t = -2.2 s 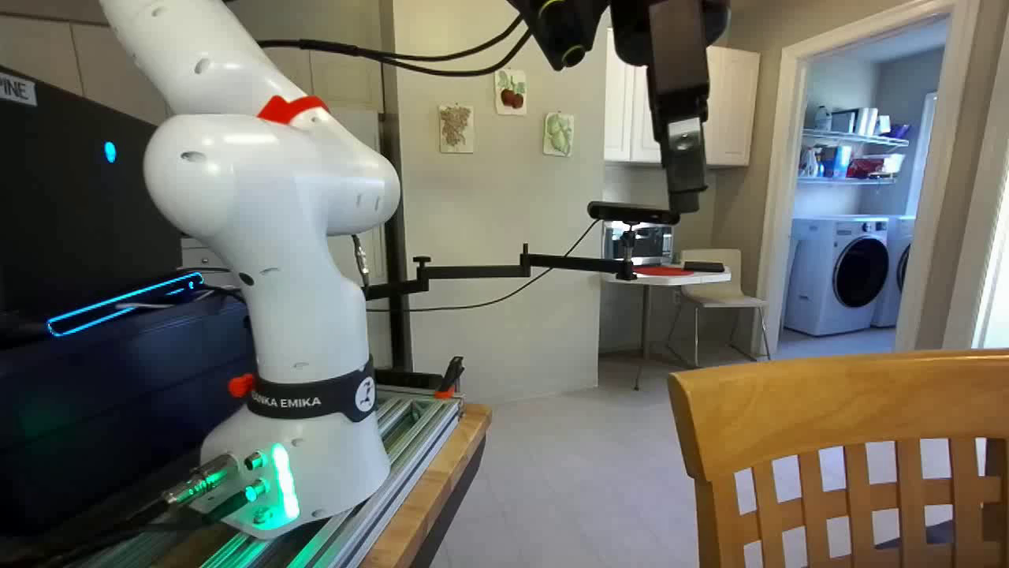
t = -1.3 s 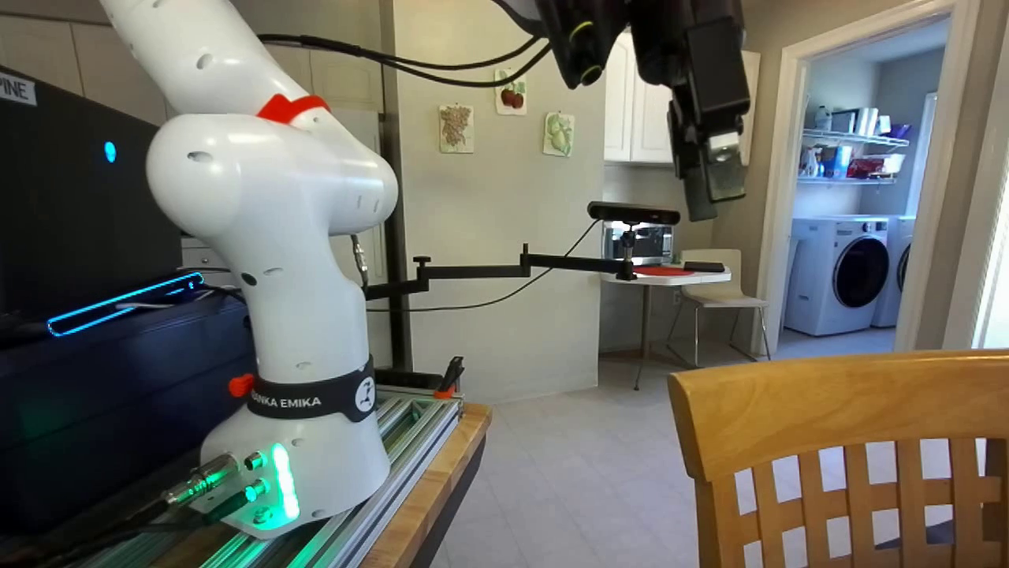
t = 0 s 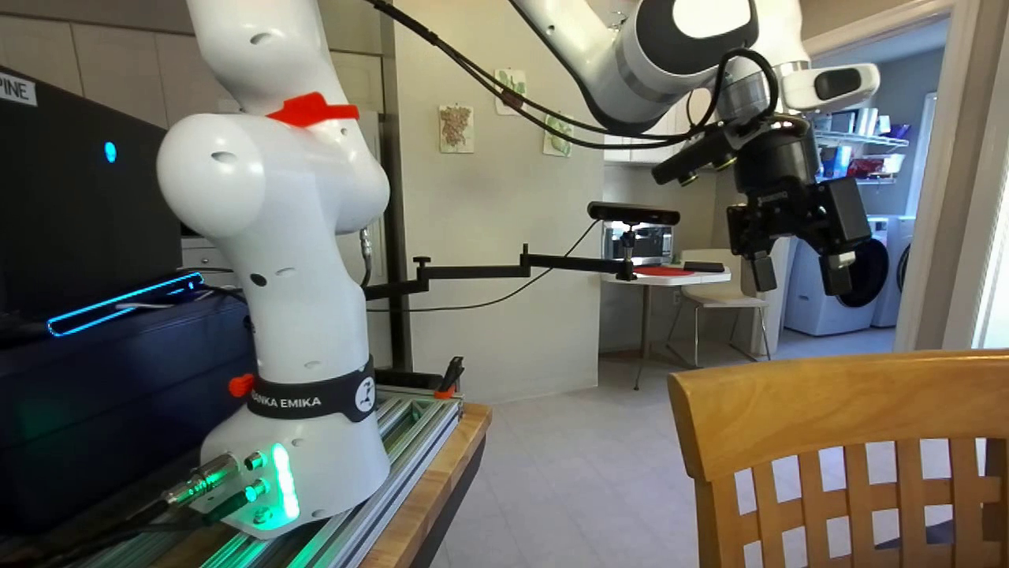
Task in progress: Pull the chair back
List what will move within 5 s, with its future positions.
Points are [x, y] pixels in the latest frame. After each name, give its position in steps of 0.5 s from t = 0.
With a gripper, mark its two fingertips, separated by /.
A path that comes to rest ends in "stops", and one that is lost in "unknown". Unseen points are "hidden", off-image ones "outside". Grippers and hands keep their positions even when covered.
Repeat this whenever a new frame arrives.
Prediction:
wooden lattice-back chair: [845, 461] [845, 461] [845, 461] [845, 461] [845, 461] [845, 461] [845, 461] [845, 461] [845, 461] [842, 460] [822, 454]
gripper: [838, 292]/[770, 291] [853, 315]/[782, 309] [854, 314]/[783, 308] [862, 324]/[790, 316] [887, 350]/[811, 336] [913, 371]/[833, 352] [896, 382]/[840, 366] [898, 380]/[872, 373] [897, 380]/[871, 373] [892, 379]/[866, 373] [859, 370]/[834, 364]

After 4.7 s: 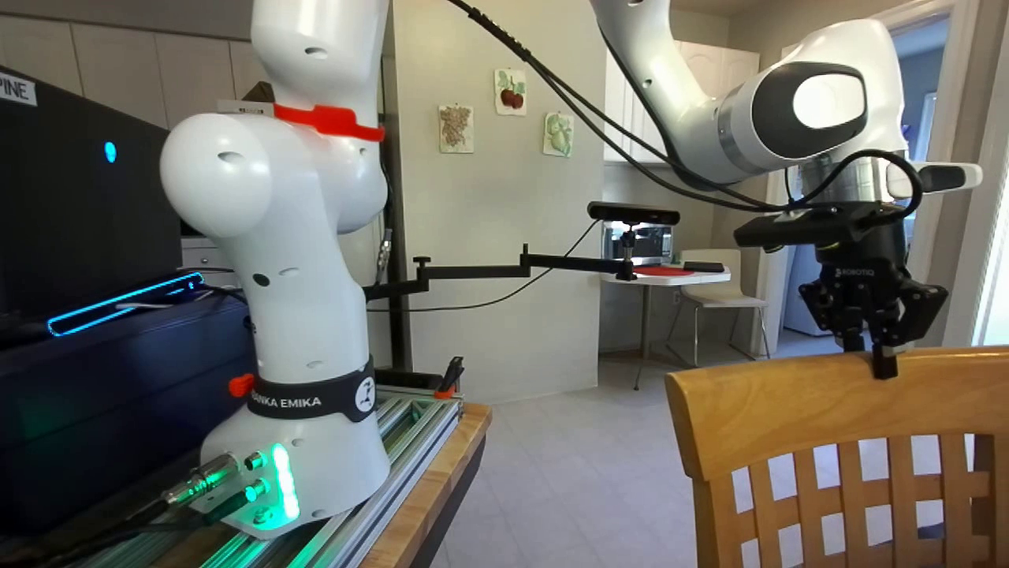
wooden lattice-back chair: [840, 459] [812, 452] [771, 448] [729, 445] [705, 443] [697, 442] [698, 442] [700, 442] [700, 442] [694, 440] [683, 439]
gripper: [887, 377]/[861, 371] [840, 365]/[816, 360] [801, 359]/[778, 354] [751, 352]/[730, 348] [716, 345]/[698, 342] [716, 344]/[698, 341] [721, 343]/[703, 339] [723, 343]/[704, 339] [721, 343]/[703, 339] [716, 342]/[698, 337] [706, 339]/[688, 335]

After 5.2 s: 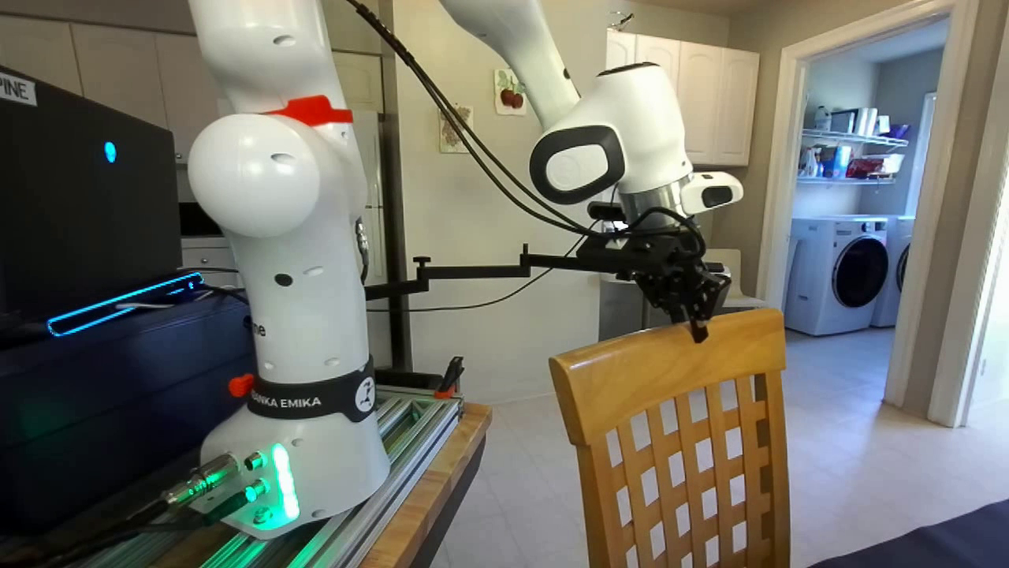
wooden lattice-back chair: [678, 439] [668, 437] [661, 437] [656, 437] [651, 436] [648, 435] [651, 435] [647, 435] [635, 434] [622, 432] [614, 431]
gripper: [700, 338]/[683, 333] [690, 335]/[674, 331] [684, 334]/[668, 329] [676, 332]/[661, 328] [673, 331]/[658, 327] [669, 330]/[654, 326] [673, 330]/[657, 326] [668, 329]/[653, 325] [657, 326]/[642, 322] [643, 322]/[630, 319] [631, 319]/[619, 316]

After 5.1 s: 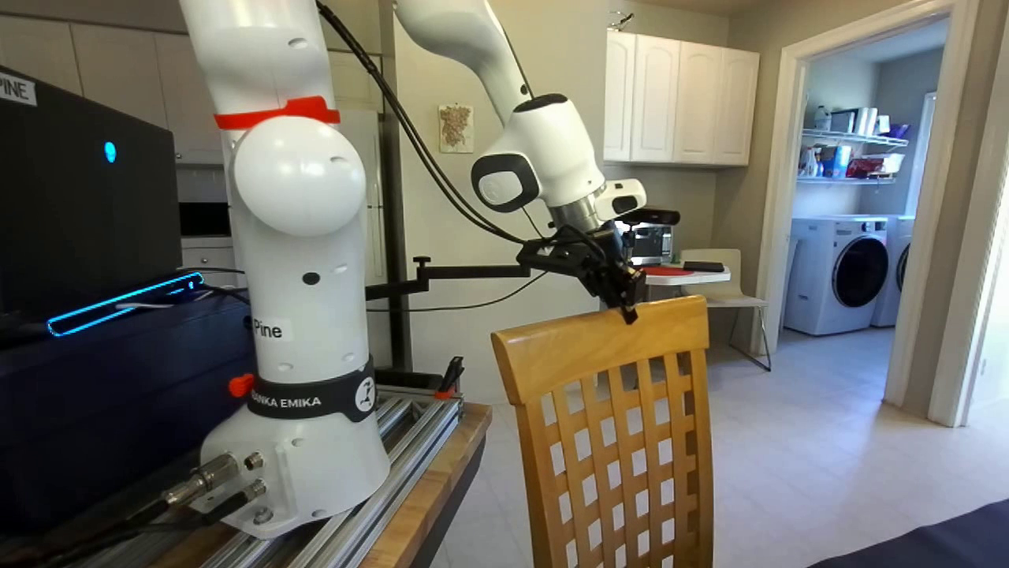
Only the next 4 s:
wooden lattice-back chair: [612, 431] [603, 429] [594, 428] stops
gripper: [631, 319]/[619, 316] [624, 318]/[611, 315] [612, 315]/[599, 312] [611, 315]/[598, 312] [612, 311]/[581, 302] [629, 290]/[589, 281] [661, 275]/[619, 268] [673, 268]/[634, 261] [673, 267]/[635, 260]

